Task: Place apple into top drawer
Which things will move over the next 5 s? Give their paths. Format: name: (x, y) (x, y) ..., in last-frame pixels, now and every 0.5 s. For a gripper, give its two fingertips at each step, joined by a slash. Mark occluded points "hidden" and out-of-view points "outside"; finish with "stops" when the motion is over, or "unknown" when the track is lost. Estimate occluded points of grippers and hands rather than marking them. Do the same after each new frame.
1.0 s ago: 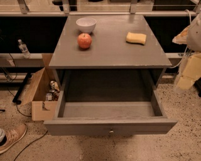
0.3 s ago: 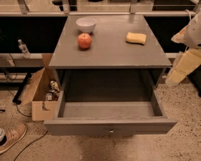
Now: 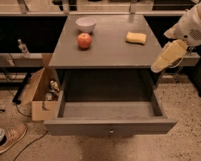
red apple: (84, 41) (84, 41) (84, 41) (84, 41) (84, 41) (84, 41) (84, 41) (84, 41) (84, 41) (81, 42) (80, 42)
robot gripper: (153, 70)/(165, 34) (136, 54)/(156, 27) (126, 53)/(147, 27) (110, 52)/(130, 28) (98, 50)/(117, 29) (89, 49)/(107, 31) (84, 48)/(100, 31) (78, 46)/(94, 30) (72, 45)/(88, 30) (71, 43)/(82, 33) (72, 43)/(80, 35)

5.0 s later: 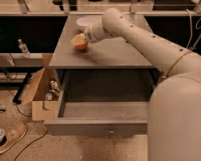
red apple: (80, 42) (91, 43) (105, 44) (106, 52) (107, 60) (107, 70) (106, 85) (105, 89) (105, 93) (104, 94) (103, 94)
robot gripper: (72, 43)/(80, 35) (83, 44)/(92, 35) (97, 46)/(105, 36) (97, 54)/(106, 43) (98, 62)/(107, 50) (98, 73)/(107, 60) (97, 90)/(106, 75) (97, 93)/(106, 80) (97, 97)/(106, 85) (97, 97)/(106, 86) (96, 97)/(105, 87)

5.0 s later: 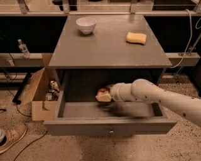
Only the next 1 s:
robot gripper: (96, 97)/(105, 87) (97, 98)/(108, 86) (96, 103)/(114, 83)

